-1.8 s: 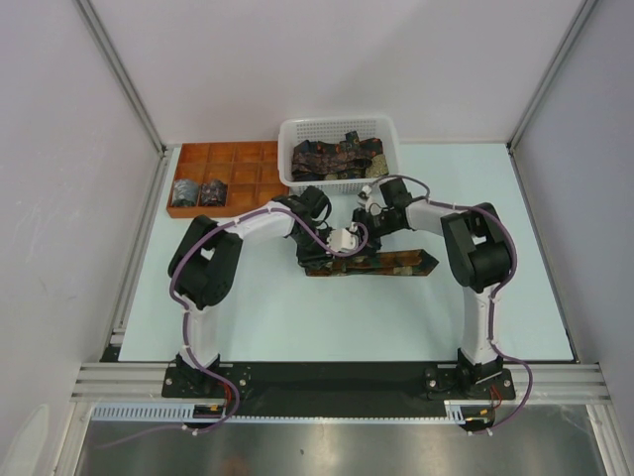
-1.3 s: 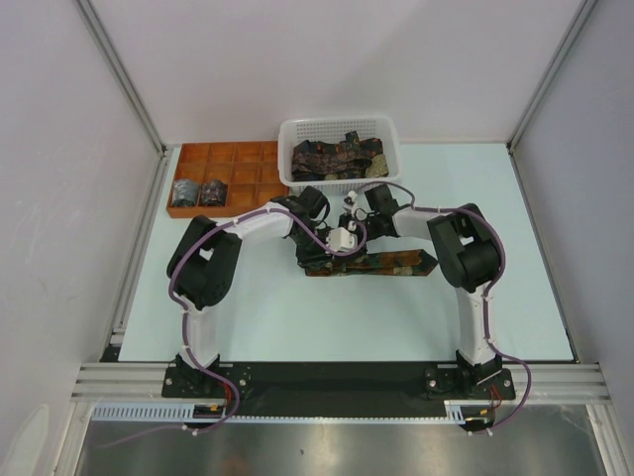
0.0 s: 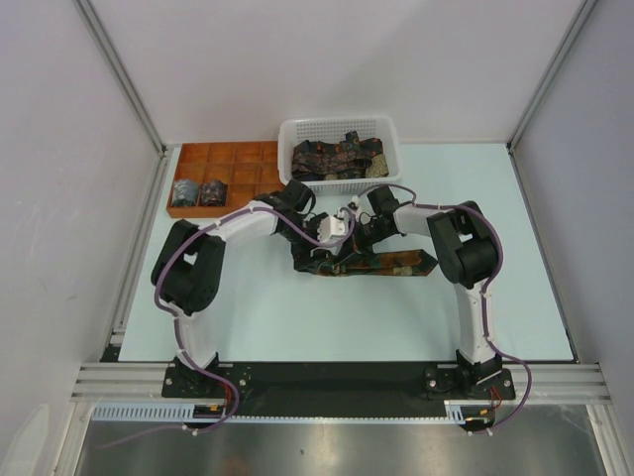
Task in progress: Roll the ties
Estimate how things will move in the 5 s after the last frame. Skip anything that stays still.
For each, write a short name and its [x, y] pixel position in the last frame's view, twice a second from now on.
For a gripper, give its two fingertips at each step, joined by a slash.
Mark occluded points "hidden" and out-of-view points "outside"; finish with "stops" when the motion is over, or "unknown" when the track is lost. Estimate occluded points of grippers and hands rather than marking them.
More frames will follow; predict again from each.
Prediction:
robot's left gripper: [317, 247]/[318, 273] [332, 254]/[331, 268] [338, 257]/[339, 270] [339, 258]/[340, 273] [338, 261]/[338, 274] [339, 262]/[338, 274] [338, 261]/[337, 274] [337, 259]/[337, 278] [325, 250]/[328, 275] [331, 249]/[332, 276] [339, 259]/[338, 271]
robot's right gripper: [336, 265]/[336, 265] [336, 265]/[336, 265] [336, 265]/[336, 265] [337, 265]/[337, 265] [343, 262]/[346, 264] [342, 256]/[347, 262] [337, 260]/[340, 264] [339, 266]/[339, 266] [346, 269]/[346, 269] stops

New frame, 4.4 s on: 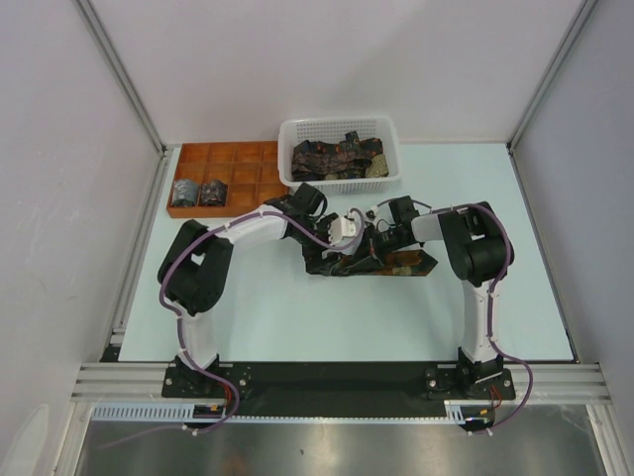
robot's left gripper: [328, 248]/[330, 274] [338, 256]/[338, 275] [339, 260]/[339, 268] [339, 260]/[338, 268] [338, 255]/[338, 275] [335, 251]/[337, 273] [349, 257]/[350, 267] [350, 261]/[349, 271] [346, 261]/[344, 270] [344, 260]/[343, 270] [328, 248]/[333, 274]
robot's right gripper: [348, 267]/[348, 267] [349, 267]/[349, 267] [350, 263]/[352, 265] [350, 261]/[351, 261] [352, 262]/[352, 262] [353, 262]/[353, 262] [353, 263]/[353, 263] [361, 262]/[362, 263] [356, 258]/[360, 262] [352, 259]/[352, 259] [358, 258]/[358, 258]

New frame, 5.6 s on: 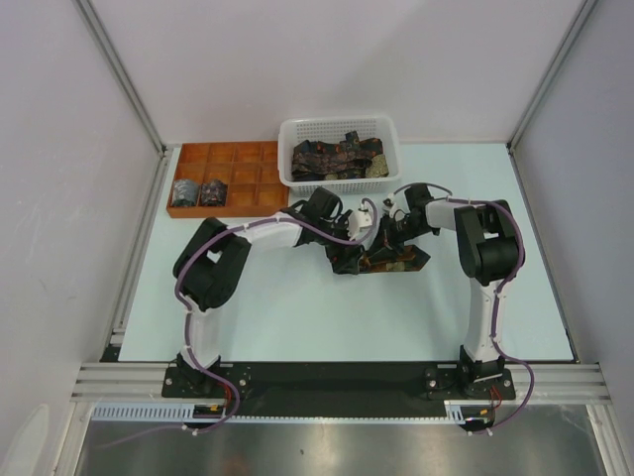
orange and green patterned tie: [388, 260] [390, 260] [384, 265] [380, 267] [376, 268] stops
robot's left gripper: [352, 247]/[359, 272] [363, 251]/[369, 268] [360, 256]/[361, 266] [352, 260]/[352, 270] [349, 260]/[349, 270] [349, 260]/[349, 270] [348, 260]/[349, 270] [347, 260]/[347, 270] [346, 260]/[347, 270] [344, 258]/[346, 275] [340, 247]/[343, 271]
robot's right gripper: [366, 259]/[366, 259] [366, 259]/[366, 259] [361, 260]/[363, 262] [362, 254]/[368, 261] [354, 255]/[356, 258] [360, 259]/[360, 259] [361, 258]/[366, 264] [353, 254]/[358, 263] [348, 255]/[351, 261] [353, 262]/[353, 262] [364, 269]/[364, 269]

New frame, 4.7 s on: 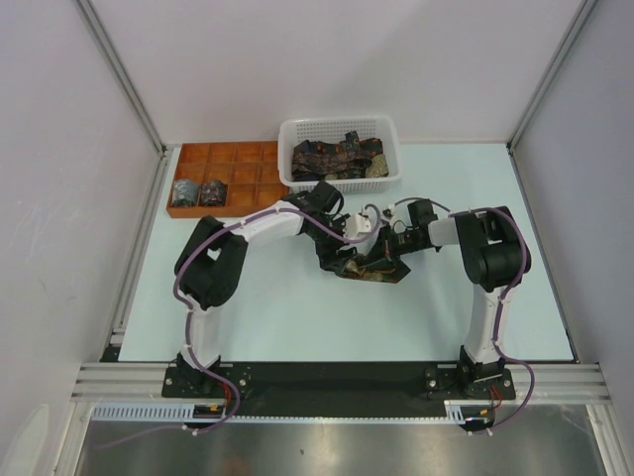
robot's left gripper: [339, 250]/[342, 272] [344, 248]/[345, 273] [355, 254]/[353, 278] [351, 264]/[350, 277] [342, 268]/[341, 280] [342, 268]/[342, 280] [341, 266]/[341, 281] [345, 248]/[350, 275] [360, 257]/[364, 279] [358, 267]/[359, 275] [354, 267]/[354, 276]

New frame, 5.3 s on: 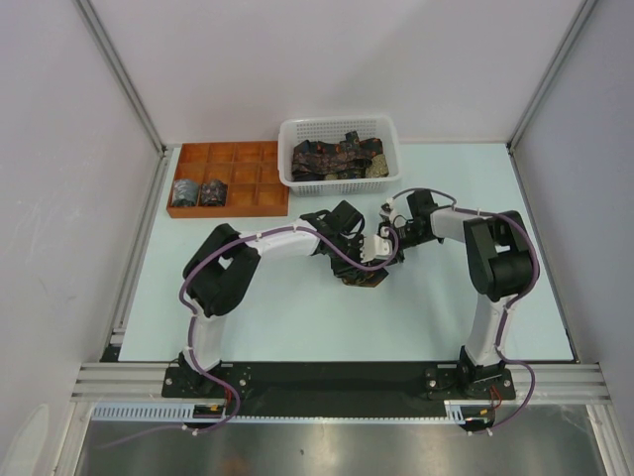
orange and green patterned tie: [365, 273] [366, 272] [369, 272] [369, 272] [367, 272] [363, 272] [360, 270] [357, 268] [355, 266] [351, 266] [348, 266]
robot's left gripper: [352, 268]/[353, 277] [353, 260]/[355, 281] [367, 263]/[368, 277] [368, 265]/[368, 276] [368, 266]/[368, 276] [367, 266]/[367, 277] [349, 246]/[357, 274] [317, 243]/[338, 247] [330, 256]/[348, 250] [330, 233]/[338, 256] [349, 250]/[346, 281]
robot's right gripper: [363, 266]/[363, 266] [373, 267]/[373, 267] [378, 270]/[378, 270] [381, 270]/[390, 276] [376, 270]/[386, 277] [376, 273]/[376, 273] [372, 272]/[372, 272] [370, 270]/[370, 270] [367, 268]/[367, 268] [365, 267]/[365, 267] [361, 267]/[361, 267]

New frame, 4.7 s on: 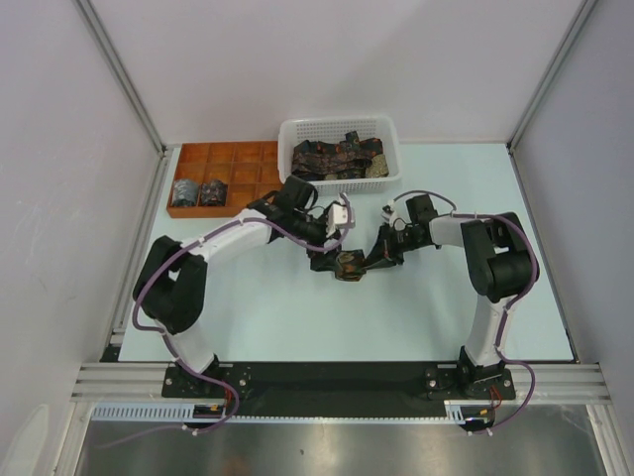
orange and green patterned tie: [350, 266] [347, 266] [345, 266] [344, 266] [343, 265] [343, 265] [340, 260] [335, 246] [331, 238] [328, 235] [325, 232]
robot's left gripper: [341, 240]/[342, 269] [351, 241]/[349, 273] [355, 245]/[351, 276] [353, 259]/[346, 283] [351, 266]/[347, 277] [341, 233]/[344, 263] [302, 219]/[321, 224] [314, 247]/[326, 237] [318, 240]/[327, 228] [317, 242]/[327, 229] [320, 238]/[327, 224]
robot's right gripper: [363, 267]/[363, 267] [361, 267]/[361, 267] [360, 266]/[360, 266] [359, 266]/[359, 266] [358, 268]/[358, 268] [358, 265]/[358, 265] [354, 259]/[354, 259] [348, 246]/[348, 246] [343, 235]/[343, 235] [340, 233]/[340, 233] [338, 228]/[338, 228]

